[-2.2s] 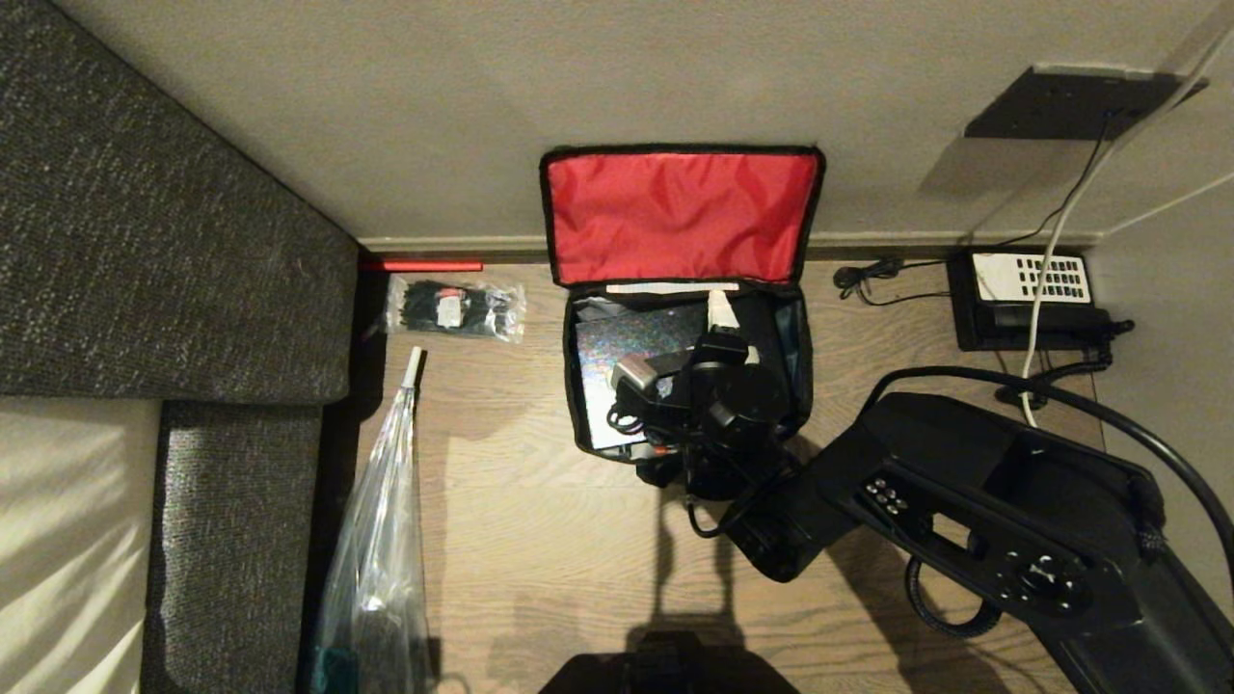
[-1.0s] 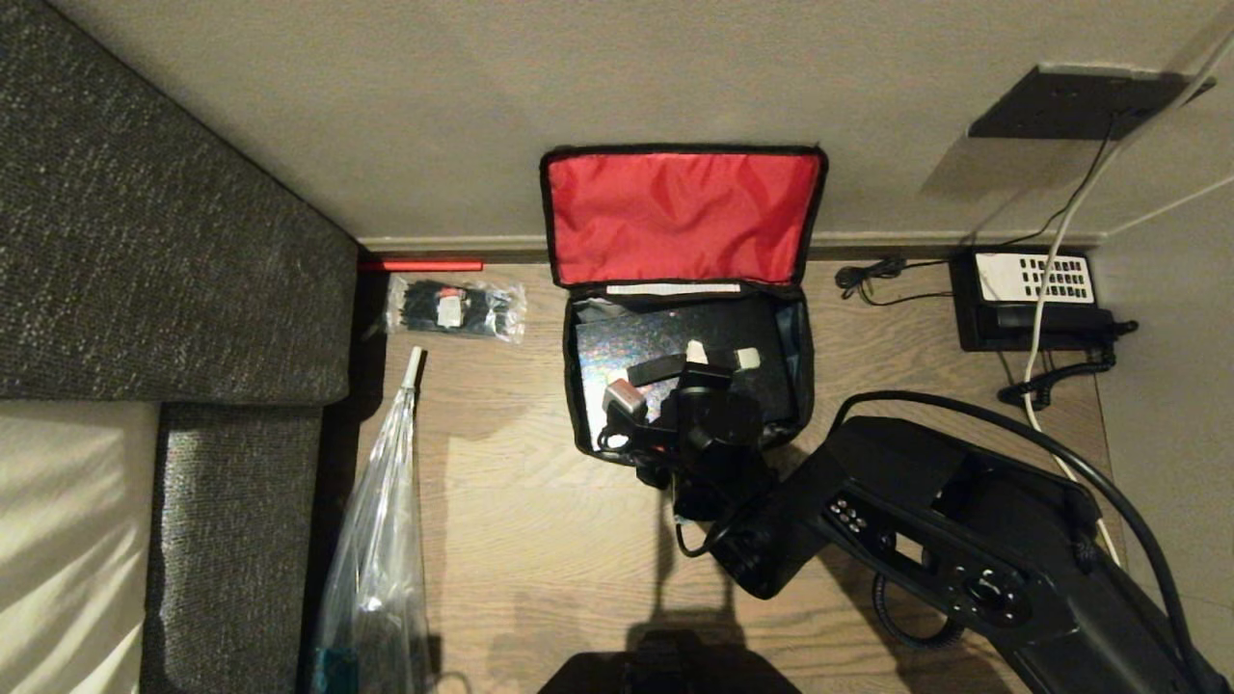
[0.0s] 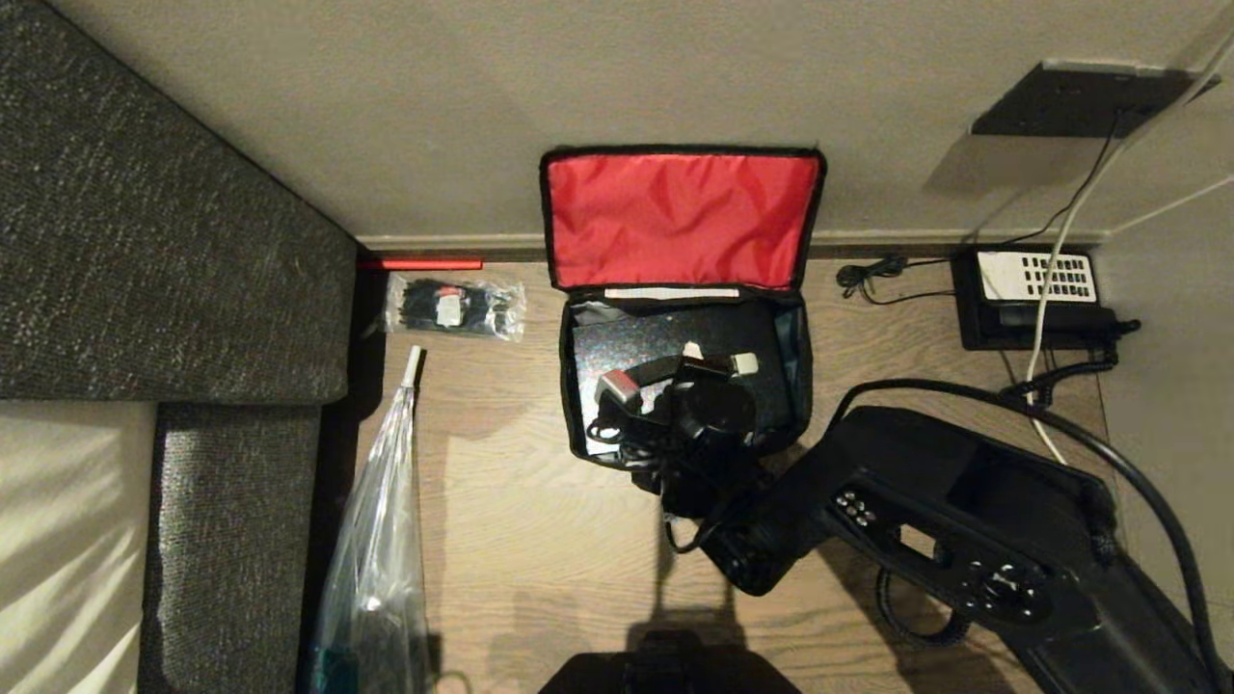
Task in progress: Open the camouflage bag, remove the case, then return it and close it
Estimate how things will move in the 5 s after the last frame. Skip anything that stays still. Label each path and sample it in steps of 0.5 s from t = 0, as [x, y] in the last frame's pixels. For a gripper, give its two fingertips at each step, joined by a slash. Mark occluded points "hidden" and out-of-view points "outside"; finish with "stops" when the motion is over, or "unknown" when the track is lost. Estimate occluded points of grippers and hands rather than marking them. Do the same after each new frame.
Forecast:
camouflage bag with red-lined lid: [683, 310] [665, 292] [665, 295] [665, 295] [665, 295] [665, 295] [665, 295] [665, 295] [668, 296] [671, 290] [674, 277]
black case with handle: [681, 378] [666, 353] [665, 360] [665, 360] [665, 360] [665, 360] [665, 360] [665, 360] [668, 362] [670, 352] [673, 334]
robot's right gripper: [678, 349]/[681, 341] [662, 269]/[663, 267] [697, 321]/[698, 319] [710, 386]/[718, 366] [681, 398]/[697, 345] [670, 373]/[693, 316] [660, 356]/[677, 302] [668, 366]/[672, 313] [695, 387]/[705, 334] [694, 373]/[705, 322] [692, 339]/[707, 291]

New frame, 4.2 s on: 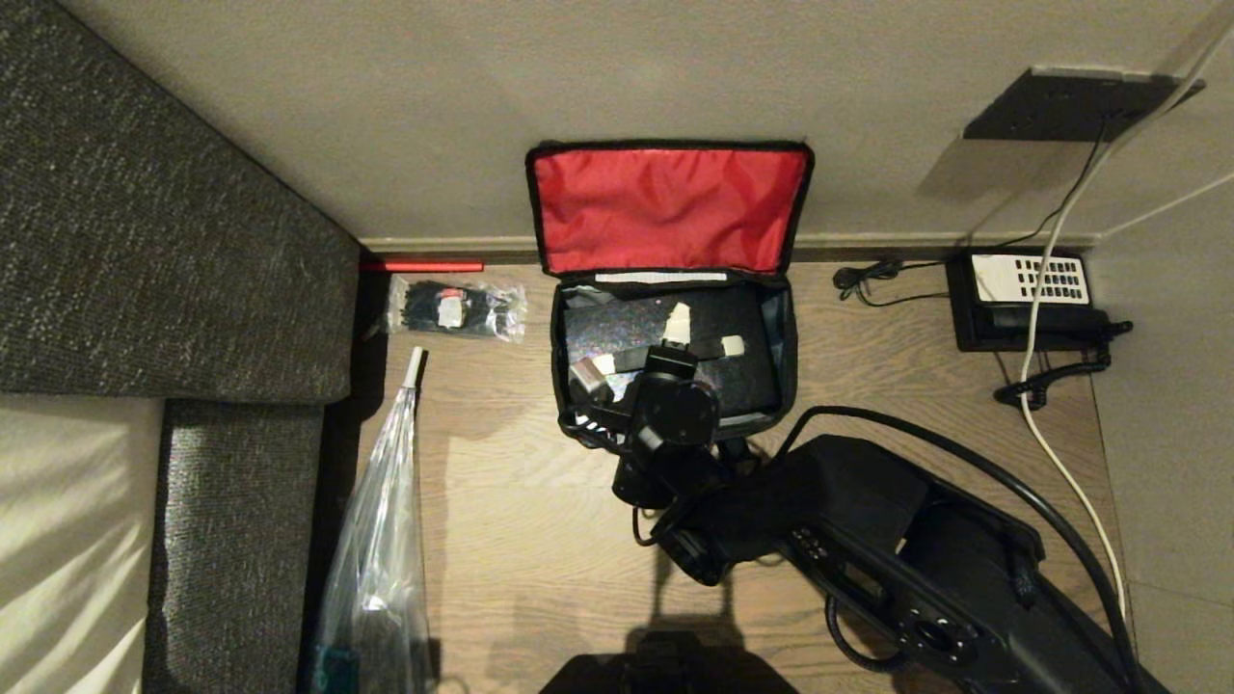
camouflage bag with red-lined lid: [669, 297] [672, 285] [675, 272] [677, 264] [677, 263] [677, 263] [683, 271] [687, 295] [687, 317] [689, 325] [690, 330]
black case with handle: [669, 362] [671, 344] [673, 326] [675, 314] [675, 313] [675, 313] [677, 325] [675, 359] [673, 387] [676, 399] [677, 407]
robot's right gripper: [699, 384]/[709, 333] [694, 347]/[707, 299] [690, 336]/[707, 288] [692, 328]/[709, 280] [697, 327]/[713, 284] [692, 328]/[694, 323] [681, 334]/[683, 329] [674, 361]/[675, 355] [676, 377]/[678, 371] [677, 390]/[679, 384] [669, 439]/[682, 406]

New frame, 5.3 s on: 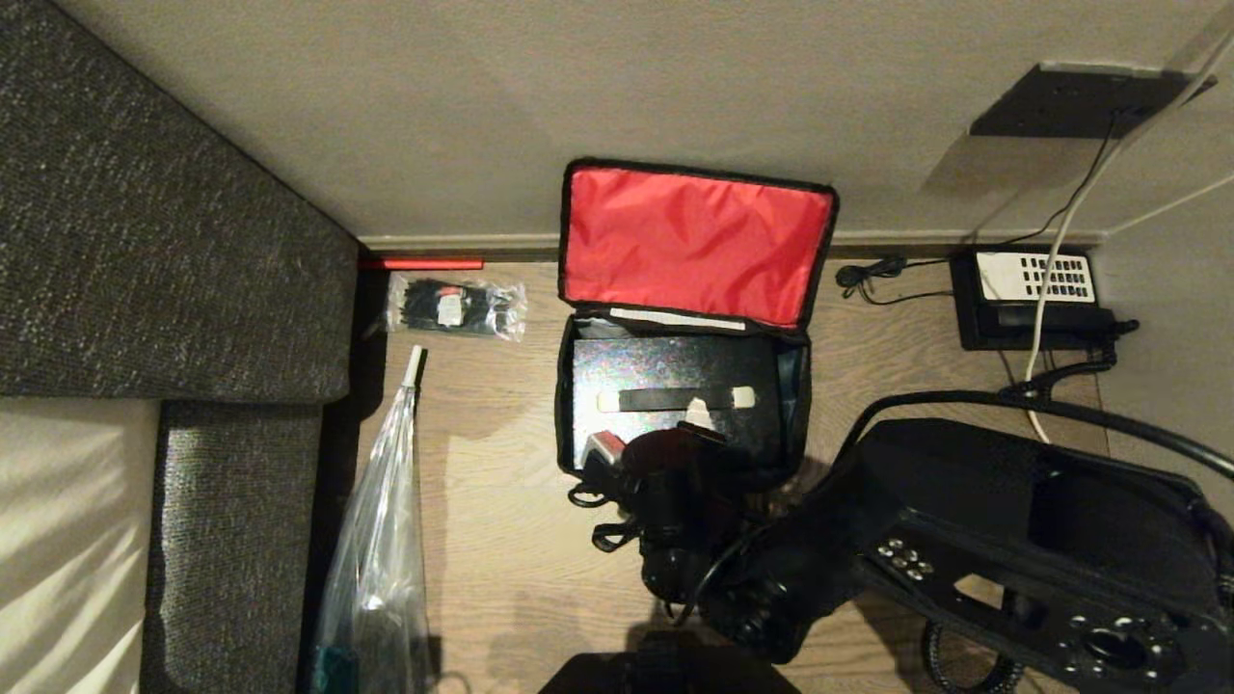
camouflage bag with red-lined lid: [690, 330] [690, 330] [690, 330] [690, 330] [690, 330] [690, 330] [687, 344] [684, 359] [684, 367] [699, 348] [702, 346]
robot's right gripper: [677, 454]/[696, 407] [786, 441]/[812, 399] [1031, 469]/[1033, 467] outside outside outside stops

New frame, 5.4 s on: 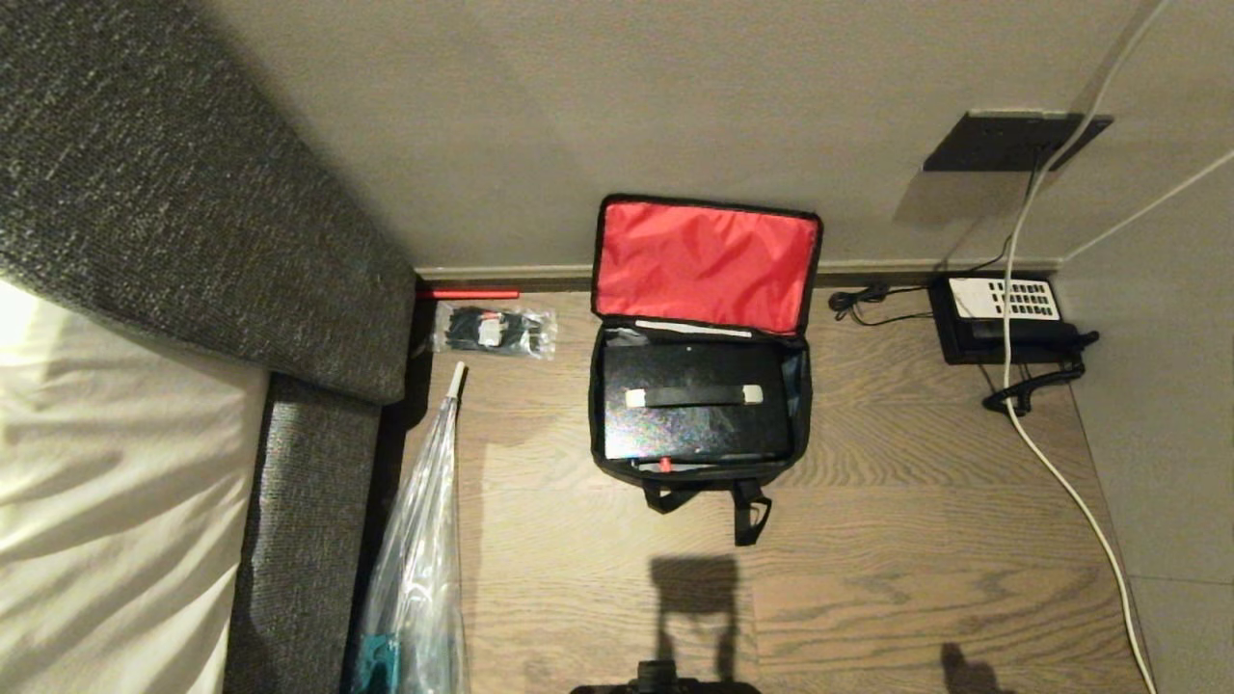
robot's right gripper: outside outside [1163, 460]/[1165, 460] [742, 433]/[760, 424] [695, 446]/[741, 406] [723, 397]/[743, 332] [719, 409]/[733, 347] [693, 407]/[712, 349] [691, 403]/[708, 347] [702, 390]/[720, 335] [700, 370]/[718, 318]

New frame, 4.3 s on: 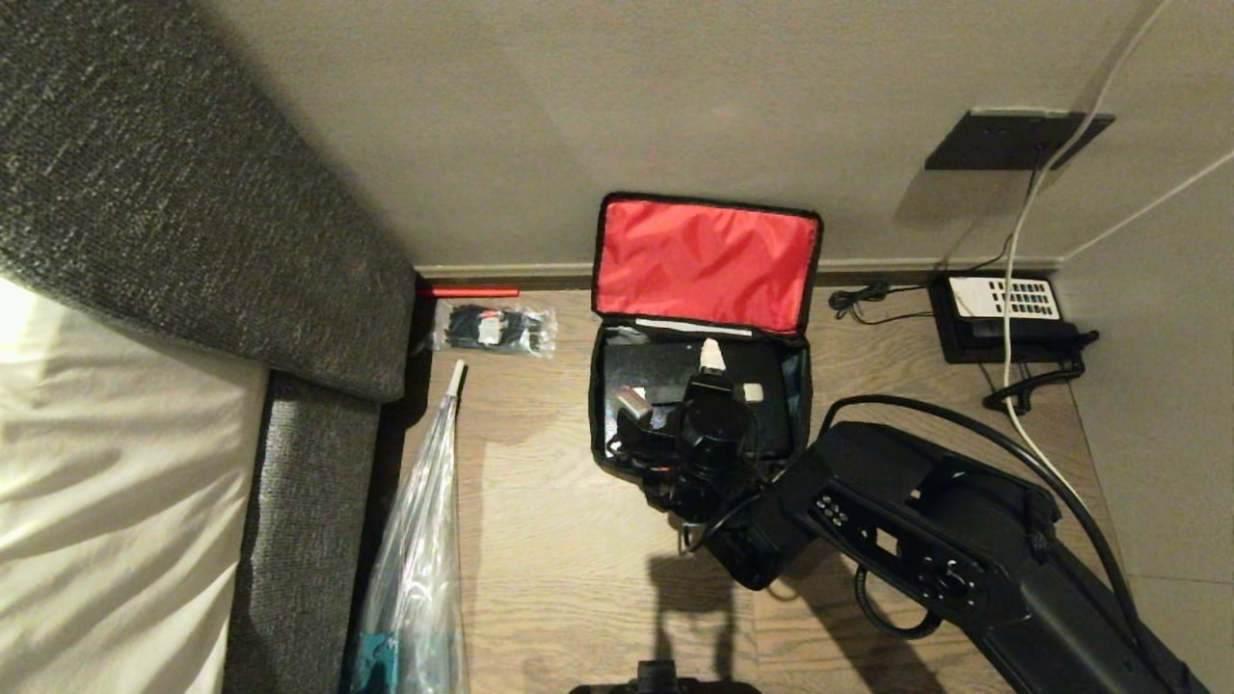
camouflage bag with red-lined lid: [704, 345] [704, 342] [704, 338] [704, 335] [706, 334] [707, 332] [708, 331] [709, 330] [702, 319] [679, 326] [679, 326]
black case with handle: [696, 405] [696, 400] [696, 396] [696, 391] [697, 389] [698, 388] [698, 387] [700, 386] [695, 360] [684, 346] [703, 341]
robot's right gripper: [698, 397]/[716, 342] [701, 369]/[718, 315] [700, 381]/[714, 329] [703, 387]/[716, 335] [707, 373]/[722, 323] [710, 371]/[717, 343] [712, 360]/[713, 356] [711, 348]/[713, 344] [692, 289]/[694, 284] [686, 269]/[689, 263] [714, 249]/[717, 242]

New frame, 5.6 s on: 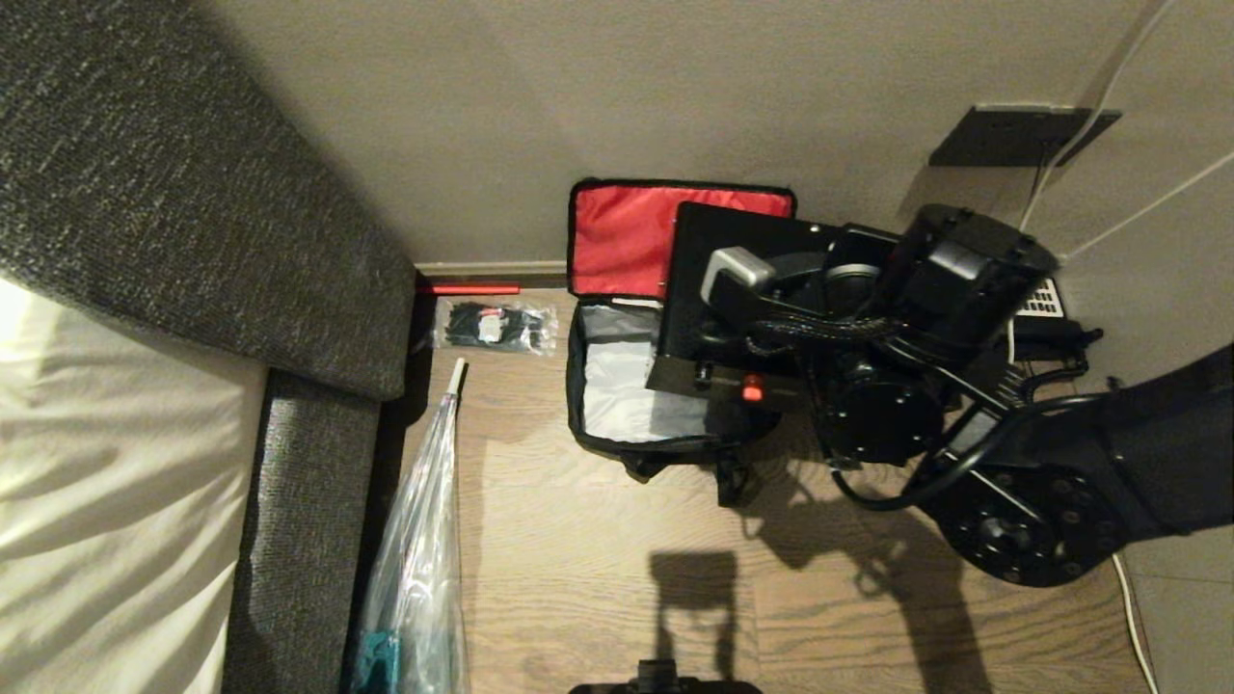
black case with handle: [783, 318] [893, 359] [985, 399] [958, 430] [941, 444] stops
robot's right gripper: [847, 232]/[852, 224] [1038, 282]/[1046, 274] [1104, 343]/[1111, 336] [1055, 388]/[1061, 383] [1008, 407]/[1013, 404] [980, 436]/[1013, 414] [956, 467]/[1005, 424] [1096, 407]/[1099, 406] outside outside outside

